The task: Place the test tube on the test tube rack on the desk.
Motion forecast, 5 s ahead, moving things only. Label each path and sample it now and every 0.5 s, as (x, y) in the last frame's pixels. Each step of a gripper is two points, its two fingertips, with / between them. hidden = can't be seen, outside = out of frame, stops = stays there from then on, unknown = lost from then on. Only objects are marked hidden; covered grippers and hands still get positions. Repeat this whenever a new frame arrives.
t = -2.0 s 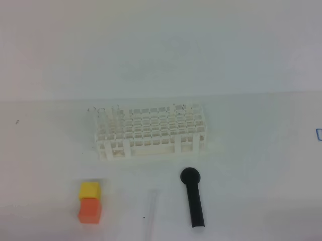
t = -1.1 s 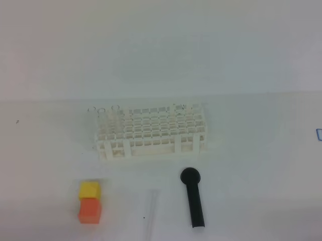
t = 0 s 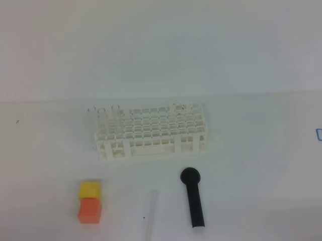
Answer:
clear glass test tube: (151, 218) (151, 218) (151, 218) (151, 218) (151, 218) (151, 218) (151, 218) hidden hidden hidden (109, 104)
left gripper: outside outside (5, 187)/(9, 198) (56, 193)/(57, 205) (110, 205)/(110, 216) (136, 225)/(138, 230) (122, 240)/(146, 239) (132, 240)/(158, 240) (138, 240)/(155, 240) (137, 225)/(145, 225) (98, 126)/(105, 131)

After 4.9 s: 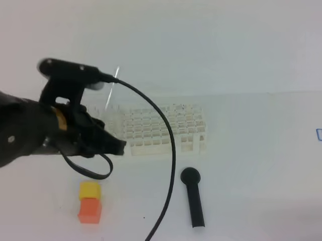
clear glass test tube: (108, 98) (114, 140) (172, 163) (186, 164) (200, 164) (204, 157) (150, 144) (152, 167) (157, 173) stops
left gripper: (97, 119)/(103, 125) (108, 169)/(116, 173) (156, 193)/(167, 202) (171, 192)/(181, 202) (185, 191)/(195, 203) (187, 180)/(197, 194) (152, 173)/(159, 186) (155, 195)/(160, 208) (159, 199)/(164, 212) stops
right gripper: outside outside outside outside outside outside (298, 200)/(294, 211) (274, 186)/(272, 197) (235, 162)/(234, 174) (214, 148)/(210, 168) (200, 132)/(194, 163)

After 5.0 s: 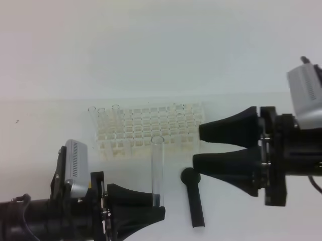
clear glass test tube: (157, 174) (157, 174) (157, 174) (157, 173) (157, 172) (156, 172) (156, 172) (156, 172) (157, 172) (161, 164) (181, 128)
left gripper: (159, 199)/(164, 212) (159, 199)/(164, 212) (159, 199)/(164, 212) (159, 198)/(164, 212) (158, 198)/(163, 211) (158, 197)/(163, 210) (158, 197)/(163, 210) (158, 197)/(163, 210) (157, 196)/(165, 214) (156, 195)/(168, 218) (160, 201)/(164, 211)
right gripper: (200, 132)/(194, 163) (156, 142)/(151, 175) (144, 141)/(140, 170) (141, 144)/(138, 168) (139, 148)/(137, 167) (136, 153)/(135, 167) (136, 153)/(135, 167) (136, 153)/(135, 167) (137, 151)/(136, 166) (142, 141)/(140, 156) (163, 102)/(159, 118)

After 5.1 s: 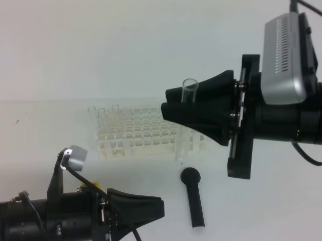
clear glass test tube: (185, 121) (192, 112) (194, 109) (194, 109) (193, 111) (192, 113) (190, 115) (191, 116) (200, 106) (202, 114) (219, 125)
left gripper: (160, 202)/(164, 209) (160, 202)/(163, 208) (160, 202)/(163, 208) (160, 202)/(163, 208) (109, 174)/(114, 180) (46, 139)/(53, 147) (27, 199)/(34, 203) (6, 209)/(15, 214) (2, 210)/(9, 215) (1, 210)/(6, 215) (2, 224)/(7, 226)
right gripper: (167, 94)/(163, 111) (175, 84)/(169, 100) (177, 82)/(171, 97) (178, 81)/(172, 96) (176, 83)/(170, 98) (175, 84)/(169, 99) (174, 86)/(168, 101) (174, 86)/(168, 101) (185, 76)/(178, 89) (186, 86)/(180, 99) (206, 99)/(198, 109)

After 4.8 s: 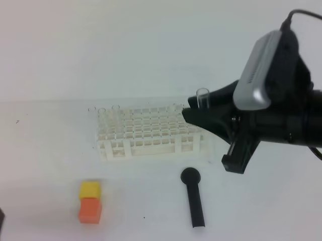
clear glass test tube: (206, 126) (217, 120) (157, 106) (135, 109) (128, 114) (128, 118) (127, 124) (127, 125) stops
left gripper: (0, 210)/(3, 215) (3, 238)/(10, 237) outside outside outside outside outside outside outside outside outside
right gripper: (189, 101)/(183, 114) (210, 94)/(201, 101) (155, 83)/(145, 86) (132, 84)/(123, 88) (126, 90)/(116, 94) (125, 94)/(115, 98) (123, 100)/(113, 105) (138, 84)/(122, 91) (153, 66)/(131, 76) (206, 52)/(191, 60) (287, 97)/(279, 104)

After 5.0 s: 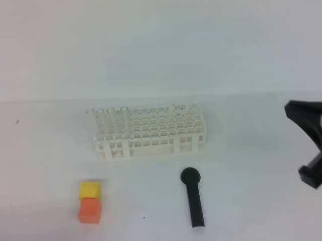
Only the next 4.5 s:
right gripper: (293, 102)/(286, 109) (315, 118)/(310, 124) outside outside outside outside outside outside outside outside

